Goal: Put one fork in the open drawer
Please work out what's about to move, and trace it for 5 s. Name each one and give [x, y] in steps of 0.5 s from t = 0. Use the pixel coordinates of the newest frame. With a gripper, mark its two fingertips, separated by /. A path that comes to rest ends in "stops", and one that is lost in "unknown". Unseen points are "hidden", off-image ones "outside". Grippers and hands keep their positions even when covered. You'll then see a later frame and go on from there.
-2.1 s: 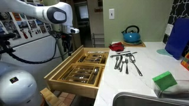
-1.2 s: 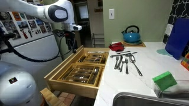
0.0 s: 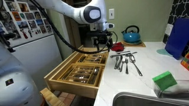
small silver fork: [116, 63] [116, 63] [116, 63] [116, 63] [116, 63] [116, 63] [116, 63] [116, 63] [114, 62] [111, 59] [96, 58]
gripper: [109, 52]/[99, 51] [113, 53]/[103, 52] [113, 55]/[103, 54] [117, 61]/[107, 59] [119, 61]/[109, 60] [118, 62]/[111, 61] [118, 62]/[112, 61] [117, 62]/[113, 62] [116, 62]/[115, 62] [113, 59]/[112, 58] [98, 58]/[98, 58]

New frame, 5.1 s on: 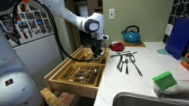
small silver fork: [94, 58] [93, 59] [91, 59] [90, 60] [87, 64] [84, 68] [82, 71] [81, 71] [82, 71] stops
gripper: [97, 58]/[96, 58] [94, 56]/[93, 56] [95, 58]/[94, 58] [94, 59]/[94, 59] [91, 65]/[91, 65] [88, 70]/[88, 69] [85, 71]/[85, 70] [84, 71]/[85, 71] [84, 71]/[85, 71] stops

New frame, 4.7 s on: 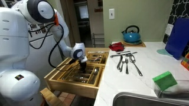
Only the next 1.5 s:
gripper: [84, 72]/[84, 72] [83, 73]/[84, 71] [82, 67]/[83, 62] [81, 61]/[80, 57]

